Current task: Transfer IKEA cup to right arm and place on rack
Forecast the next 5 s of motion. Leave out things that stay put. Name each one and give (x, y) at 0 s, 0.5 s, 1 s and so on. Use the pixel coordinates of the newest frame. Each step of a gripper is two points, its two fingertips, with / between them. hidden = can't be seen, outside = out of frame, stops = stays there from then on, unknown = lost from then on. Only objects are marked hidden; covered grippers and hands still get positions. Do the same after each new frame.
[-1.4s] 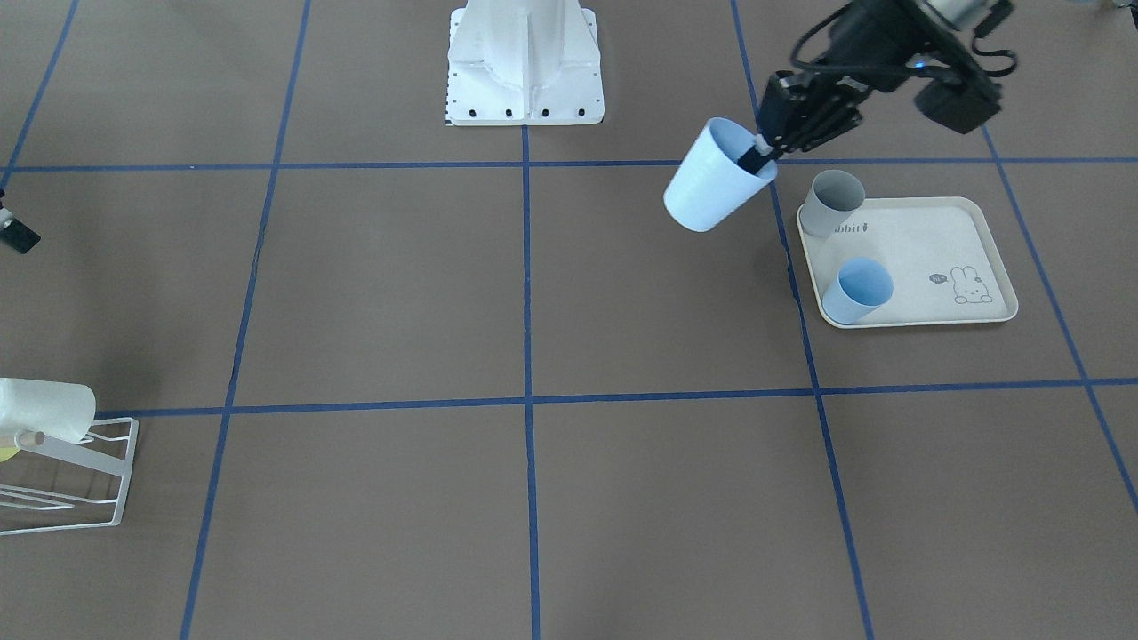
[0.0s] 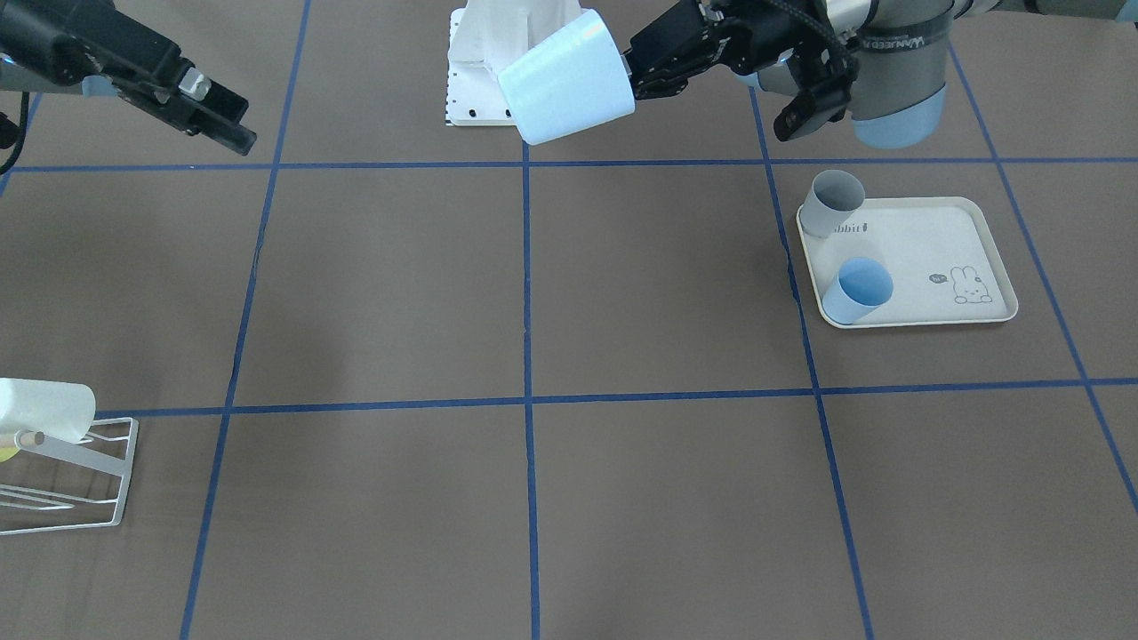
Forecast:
pale blue cup: (567, 78) (535, 61) (504, 44) (486, 35) (474, 29) (464, 22) (461, 17) (457, 11) (437, 18) (369, 59) (229, 199)
robot's left gripper: (580, 94)/(580, 93) (556, 82)/(556, 81) (513, 57)/(514, 56) (488, 37)/(488, 36) (478, 30)/(478, 29) (473, 29)/(473, 28) (467, 25)/(468, 24) (461, 19)/(462, 16) (464, 30)/(469, 5) (480, 48)/(487, 19) (499, 102)/(503, 70)
robot's right gripper: (243, 116)/(251, 146) (324, 45)/(346, 87) (374, 10)/(391, 57) outside/(413, 49) (411, 1)/(423, 48) outside/(431, 43) outside/(435, 41) outside/(443, 33) outside/(440, 26) (356, 42)/(370, 75) (193, 185)/(206, 210)

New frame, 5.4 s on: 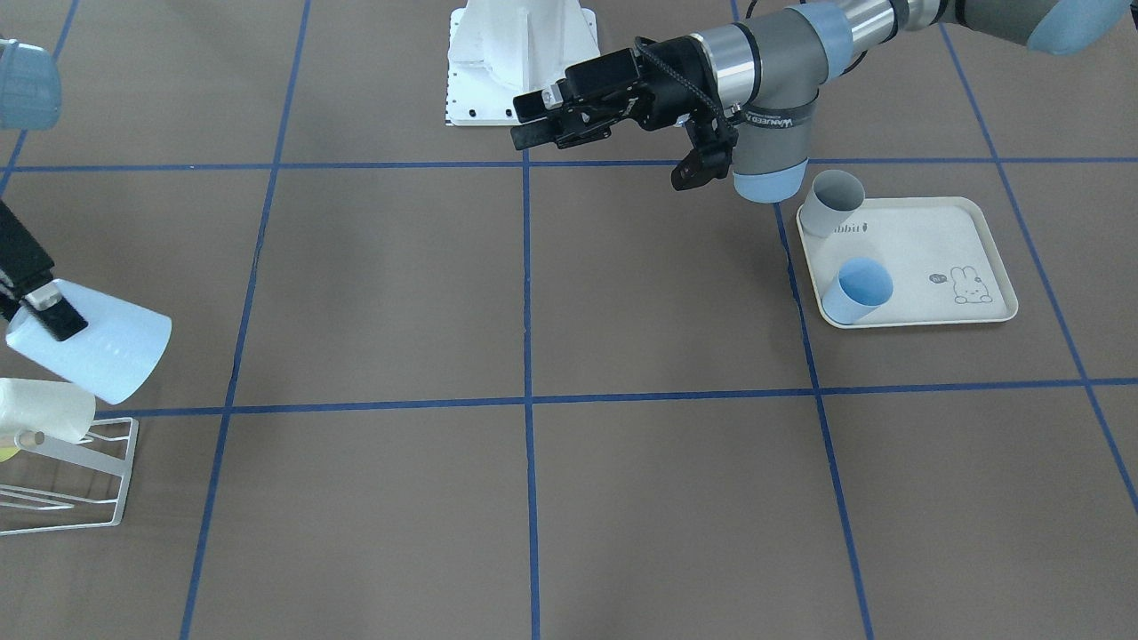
pale blue cup: (93, 340) hidden hidden hidden hidden (0, 496) (10, 501) (21, 507) stops
robot's left gripper: (511, 141)/(514, 112) (515, 163)/(521, 136) (517, 171)/(525, 144) (516, 174)/(522, 145) (515, 176)/(520, 145) (516, 177)/(520, 147) (534, 186)/(536, 152) (660, 242)/(653, 211) (815, 258)/(782, 242) (897, 254)/(859, 252) (916, 202)/(876, 201)
robot's right gripper: (72, 335)/(50, 346) outside outside outside outside outside outside outside outside outside outside

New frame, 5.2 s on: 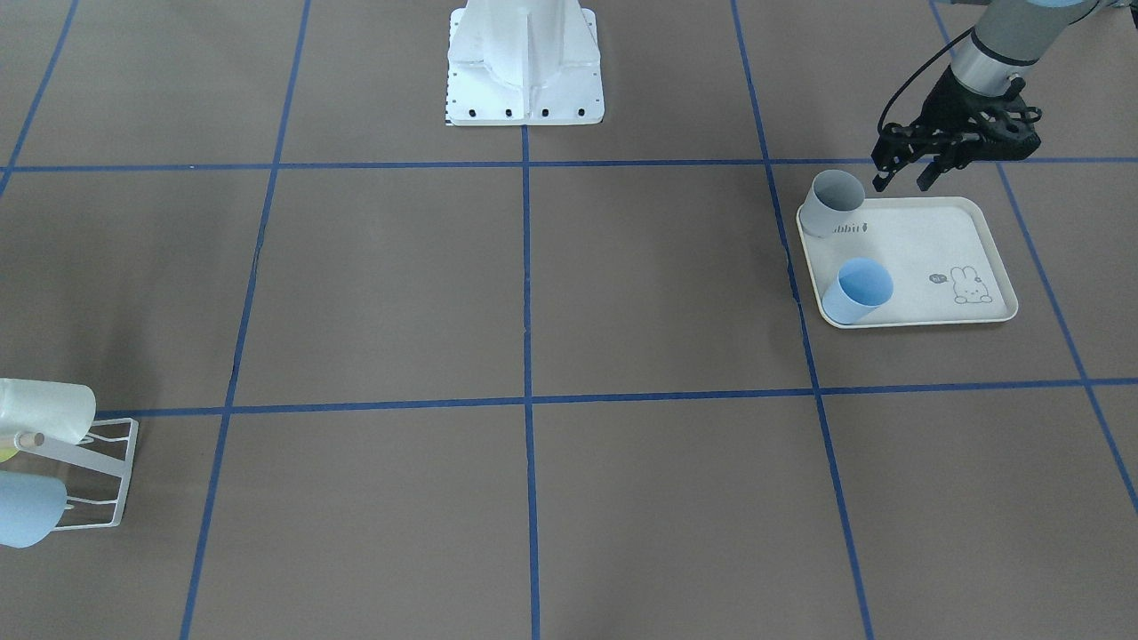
grey cup: (830, 203) (830, 203) (830, 203) (830, 203) (842, 206) (855, 209) (837, 209) (739, 199) (695, 158) (660, 111) (622, 69)
robot's left gripper: (918, 189)/(877, 190) (902, 193)/(861, 194) (890, 200)/(851, 202) (878, 206)/(844, 206) (856, 201)/(855, 201) (901, 203)/(900, 203) (866, 218)/(864, 218) (766, 206)/(765, 206) (679, 204)/(678, 204) (653, 148)/(653, 147) (610, 80)/(611, 79)
robot's right gripper: outside outside outside outside outside (3, 379)/outside (187, 274)/(134, 287) (415, 158)/(367, 175) (515, 53)/(476, 80) outside/(503, 23) outside/(507, 14)

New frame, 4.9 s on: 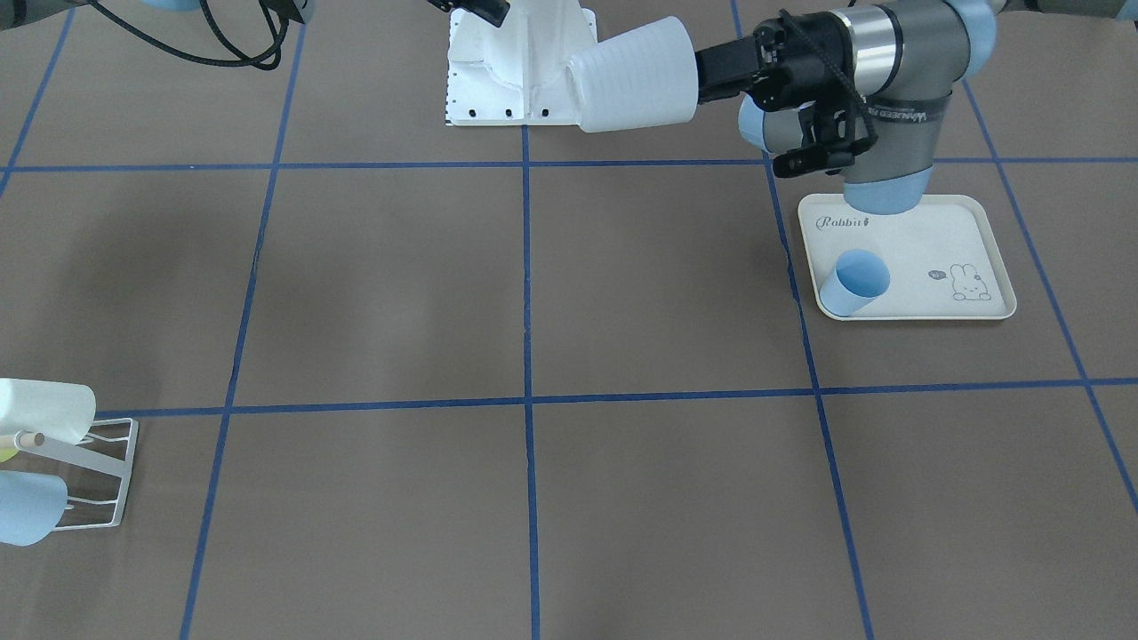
grey cup: (635, 76) (587, 49) (550, 26) (541, 15) (534, 7) (533, 6) (533, 4) (520, 12) (381, 163) (238, 320) hidden
robot's left gripper: (621, 90)/(622, 89) (568, 49)/(569, 48) (546, 32)/(546, 31) (536, 19)/(536, 18) (532, 5)/(532, 5) outside outside (544, 6)/outside (566, 56)/(587, 24) (575, 125)/(589, 94) (585, 157)/(597, 129)
robot's right gripper: outside/(506, 15) outside/(508, 16) outside/(509, 16) outside/(508, 17) outside/(506, 19) outside/(515, 16) outside/(516, 12) outside/(507, 19) (422, 96)/(417, 120) (188, 343)/(174, 344) outside

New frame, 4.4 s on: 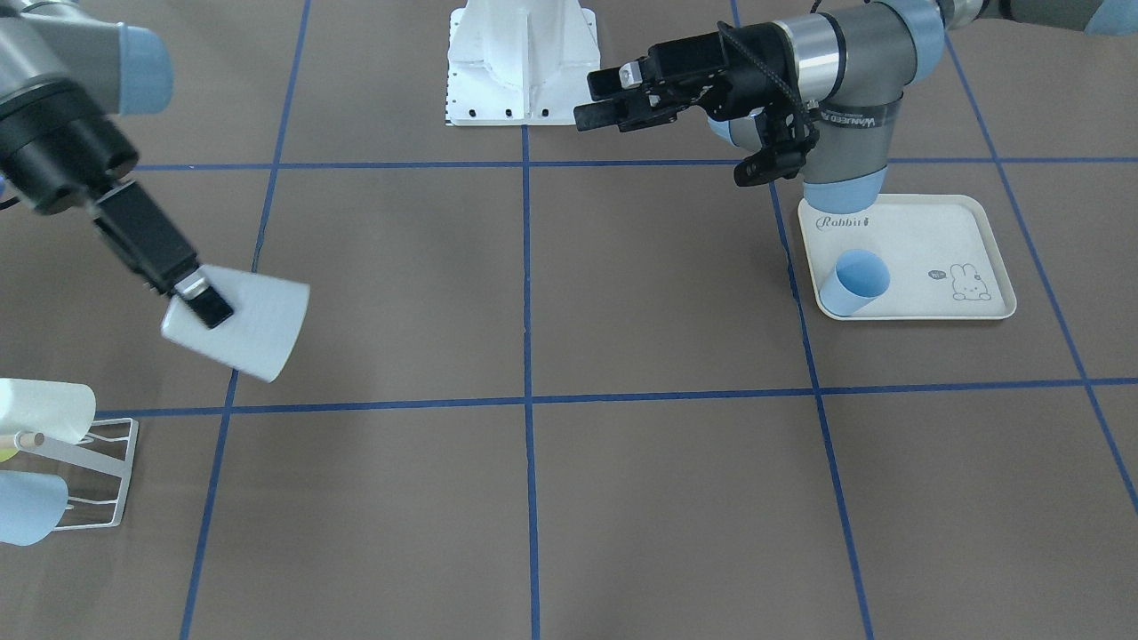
robot's left gripper: (574, 120)/(588, 88) (584, 154)/(597, 126) (582, 184)/(588, 154) (580, 188)/(584, 158) (579, 189)/(582, 160) stops
robot's right gripper: (228, 317)/(217, 320) outside outside outside outside outside outside outside outside outside outside

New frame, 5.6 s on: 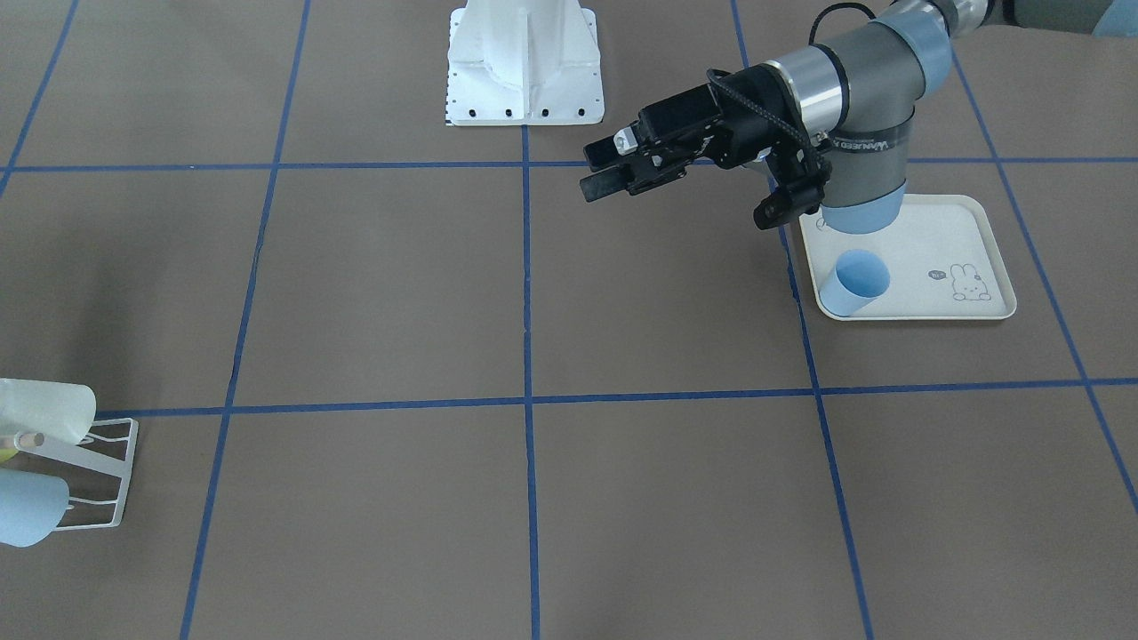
blue cup: (855, 283) (855, 283) (855, 283) (855, 283) (855, 283) (855, 283) (861, 278) (884, 262) (823, 243) (746, 224) (669, 205)
robot's left gripper: (582, 193)/(587, 161) (656, 259)/(641, 226) (850, 341)/(817, 318) (968, 370)/(920, 363) (985, 316)/(935, 315) (929, 283)/(880, 278) (893, 278)/(861, 274) (898, 264)/(896, 264) (1009, 241)/(1007, 241) (934, 217)/(933, 217) (699, 209)/(698, 209)
robot's right gripper: outside outside outside outside outside outside outside outside outside (45, 380)/outside (173, 319)/(113, 321)

